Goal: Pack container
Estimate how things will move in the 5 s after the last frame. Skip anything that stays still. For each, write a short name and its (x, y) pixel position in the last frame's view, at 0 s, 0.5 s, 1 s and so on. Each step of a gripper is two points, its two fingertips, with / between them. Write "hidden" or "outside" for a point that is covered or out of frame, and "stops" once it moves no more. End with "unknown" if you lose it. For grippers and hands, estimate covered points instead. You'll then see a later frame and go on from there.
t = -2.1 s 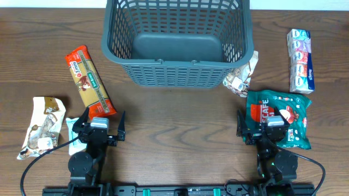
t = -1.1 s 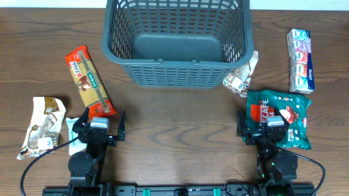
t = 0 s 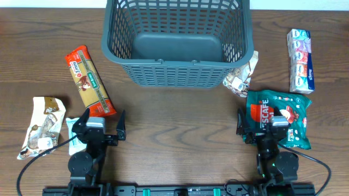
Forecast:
grey plastic basket: (178, 39) (178, 39) (178, 39) (178, 39) (178, 39) (176, 39) (171, 40) (165, 40) stops
left gripper: (88, 108)/(124, 111) (88, 96)/(117, 99) (76, 81)/(104, 89) (72, 77)/(100, 87) stops
right gripper: (239, 109)/(276, 107) (261, 70)/(288, 73) (276, 41)/(283, 54) (271, 32)/(272, 47) (260, 30)/(264, 43) (252, 30)/(259, 42) (247, 30)/(256, 40) (247, 31)/(256, 41) (273, 37)/(274, 50) (300, 68)/(293, 88) (288, 123)/(288, 146)

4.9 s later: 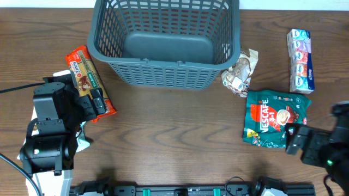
green Nescafe bag: (277, 119) (277, 119) (277, 119) (276, 119) (276, 116) (277, 95) (279, 61) (281, 27) (253, 20) (197, 36) (184, 48)
right gripper: (288, 125)/(288, 149) (292, 109)/(289, 127) (295, 97)/(291, 110) (287, 99)/(287, 109) (281, 101)/(283, 111) (285, 85)/(288, 94) (290, 53)/(292, 64) (295, 21)/(297, 33) (261, 14)/(265, 27) (194, 29)/(203, 41) (172, 36)/(187, 46)

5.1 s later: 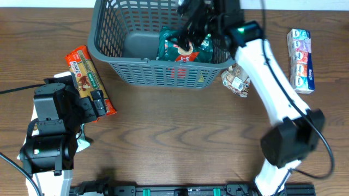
cream and brown snack pouch: (240, 72) (240, 72) (240, 72) (240, 72) (239, 72) (239, 72) (255, 48) (228, 27) (185, 34) (182, 48) (182, 54)
right gripper: (170, 37)/(187, 47) (194, 40)/(206, 51) (218, 43)/(225, 56) (242, 46)/(244, 60) (240, 52)/(244, 63) (239, 59)/(245, 67) (254, 38)/(261, 46) (231, 19)/(242, 32) (189, 31)/(201, 45) (182, 49)/(193, 57) (182, 30)/(196, 38)

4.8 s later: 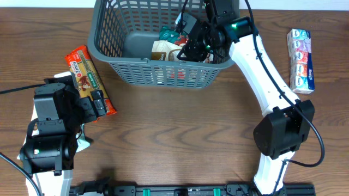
multicoloured tissue multipack: (300, 61) (300, 61) (300, 61) (300, 61) (301, 61) (300, 54) (295, 22) (257, 13) (181, 21) (173, 33) (166, 33)
left gripper: (73, 79)/(101, 91) (73, 79)/(101, 91) (73, 79)/(101, 91) (73, 79)/(101, 91) (73, 79)/(101, 91) (73, 79)/(101, 91) (73, 79)/(101, 91) (71, 95)/(99, 104) (71, 101)/(99, 109) stops
right gripper: (178, 55)/(192, 60) (215, 7)/(226, 19) (327, 20)/(326, 32) (316, 41)/(312, 50) (295, 47)/(290, 57) (293, 48)/(292, 56) (287, 15)/(297, 19) (250, 9)/(263, 19) (179, 12)/(181, 29) (175, 27)/(177, 41) (174, 20)/(188, 30)

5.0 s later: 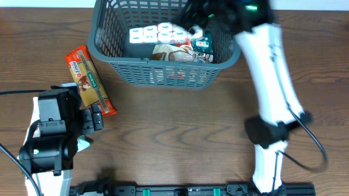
orange spaghetti packet: (91, 83) (91, 83) (91, 83) (91, 83) (91, 83) (84, 73) (72, 57) (60, 40) (91, 38) (122, 44) (153, 51)
left gripper: (71, 99)/(98, 107) (53, 59)/(76, 59) (67, 56)/(83, 54) (72, 69)/(93, 66) (78, 82)/(103, 77) (74, 79)/(99, 74) (62, 65)/(86, 61) (50, 51)/(73, 49) (82, 44)/(103, 40) (117, 45)/(135, 35) (152, 46)/(167, 31)
right gripper: (174, 20)/(188, 30) (264, 5)/(274, 27) (270, 23)/(267, 35) (264, 25)/(260, 37) (257, 26)/(252, 40) (255, 28)/(249, 42) (255, 28)/(250, 43) stops

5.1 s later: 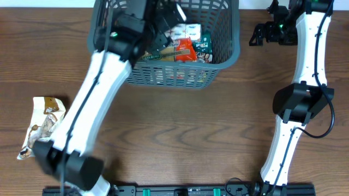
small light teal packet: hidden (77, 136) (77, 136) (77, 136) (77, 136) (77, 136) hidden hidden hidden (90, 14) hidden
left gripper: (159, 46)/(173, 30) (81, 63)/(103, 69) (57, 111)/(85, 111) (69, 127)/(98, 127) (74, 121)/(104, 117) (74, 133)/(106, 128) (71, 137)/(100, 132) (72, 137)/(94, 133) (75, 103)/(92, 101) (82, 23)/(98, 23) (143, 39)/(156, 30)

